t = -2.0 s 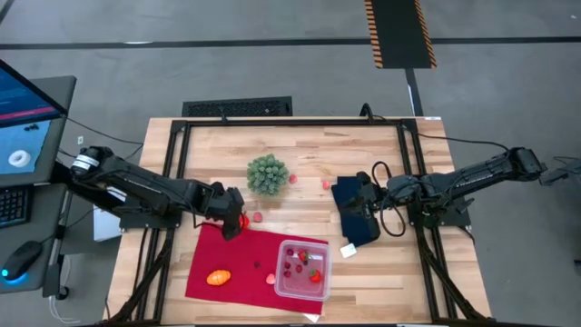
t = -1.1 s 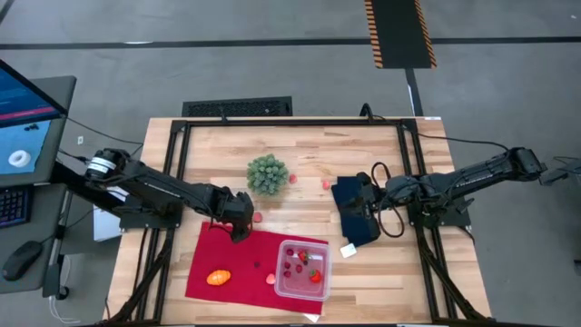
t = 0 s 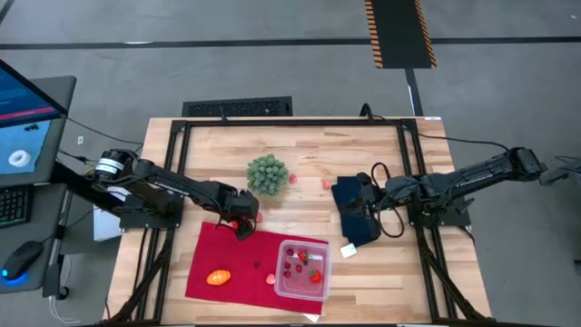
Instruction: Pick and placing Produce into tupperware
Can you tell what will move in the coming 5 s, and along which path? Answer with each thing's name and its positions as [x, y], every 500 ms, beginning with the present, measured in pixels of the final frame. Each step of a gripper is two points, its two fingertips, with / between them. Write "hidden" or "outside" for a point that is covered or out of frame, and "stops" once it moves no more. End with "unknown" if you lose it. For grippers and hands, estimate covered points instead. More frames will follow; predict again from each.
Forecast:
red bell pepper: [241, 221] [241, 221] [241, 220] [244, 220] [250, 221] [255, 222] [268, 233] [293, 255] [297, 264] stops
robot's left gripper: [238, 211]/[247, 228] [239, 213]/[247, 229] [240, 212]/[247, 223] [240, 213]/[247, 225] [240, 212]/[248, 224] [248, 211]/[256, 224] [268, 223]/[274, 239] [292, 245]/[295, 262] [297, 254]/[300, 272] stops

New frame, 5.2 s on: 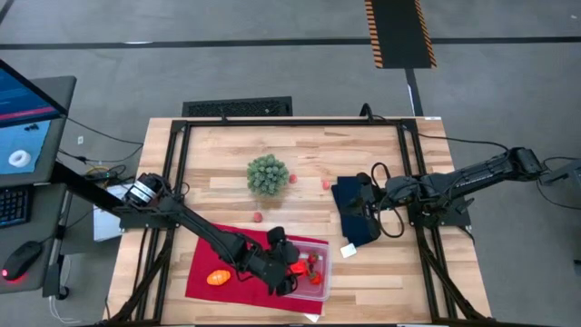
robot's left gripper: [299, 250]/[303, 272] [301, 230]/[304, 254] [272, 196]/[272, 218] [248, 186]/[246, 208] [238, 181]/[237, 205] stops
robot's right gripper: [341, 212]/[340, 208] [341, 212]/[340, 208] [341, 212]/[340, 208] [341, 212]/[340, 208] [341, 212]/[340, 208] [339, 209]/[338, 205] [340, 184]/[341, 180] [330, 175]/[341, 162] [323, 185]/[334, 172] [323, 192]/[332, 179] [323, 191]/[330, 181]

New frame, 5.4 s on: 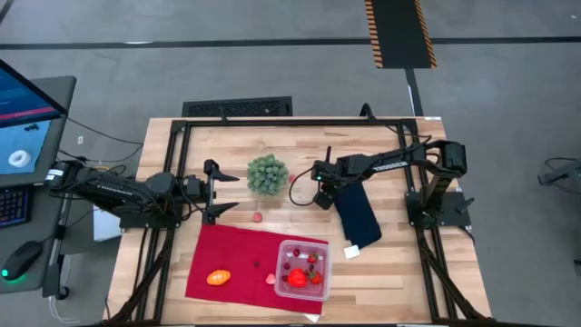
robot's left gripper: [239, 179]/[239, 201] [239, 179]/[239, 202] [239, 179]/[239, 202] [239, 179]/[239, 202] [240, 179]/[239, 202] [240, 180]/[239, 202] [241, 181]/[241, 202] [240, 195]/[239, 214] [234, 199]/[232, 217] stops
robot's right gripper: [326, 190]/[327, 188] [320, 187]/[321, 184] [304, 185]/[308, 173] [299, 181]/[304, 167] [298, 183]/[300, 169] [297, 185]/[298, 169] [294, 187]/[295, 171] [288, 198]/[290, 182] [282, 196]/[286, 181] [290, 189]/[297, 176] [294, 185]/[301, 172]

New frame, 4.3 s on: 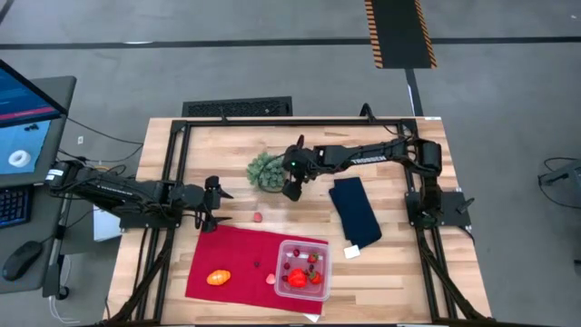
robot's right gripper: [285, 187]/[291, 173] [293, 187]/[300, 173] [296, 183]/[302, 170] [302, 178]/[308, 165] [301, 178]/[307, 164] [297, 180]/[302, 166] [296, 178]/[300, 163] [295, 182]/[298, 168] [294, 181]/[296, 170] [294, 181]/[295, 176] [294, 181]/[296, 177]

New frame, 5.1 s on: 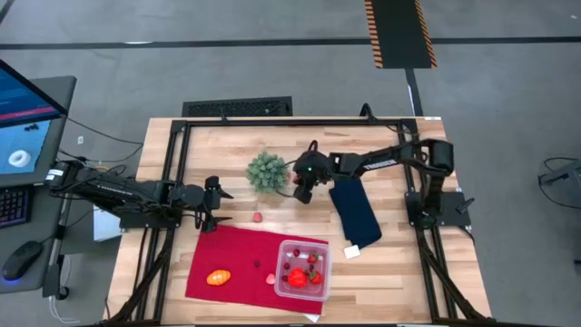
pink berry: [297, 179] [303, 197] [310, 233] [304, 242] [298, 251] [292, 261] stops
robot's right gripper: [294, 182]/[296, 178] [301, 198]/[304, 193] [307, 232]/[309, 226] [306, 261]/[308, 255] [304, 261]/[306, 255] [303, 257]/[307, 244] [309, 220]/[313, 211] [300, 194]/[303, 187] [292, 182]/[295, 174] [298, 187]/[301, 181] [298, 198]/[301, 192]

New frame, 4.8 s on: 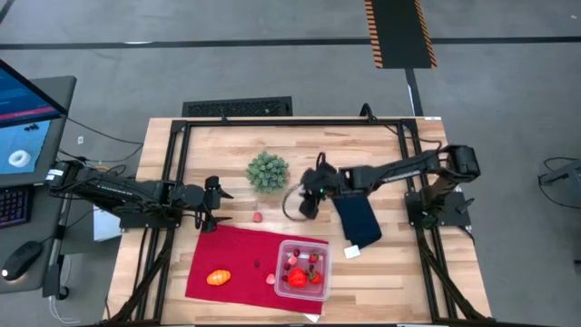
robot's right gripper: [299, 193]/[302, 188] [300, 189]/[302, 184] [305, 180]/[307, 174] [298, 180]/[301, 175] [297, 184]/[299, 178] [294, 185]/[298, 172] [289, 181]/[293, 167] [285, 180]/[289, 167] [286, 180]/[290, 170] stops

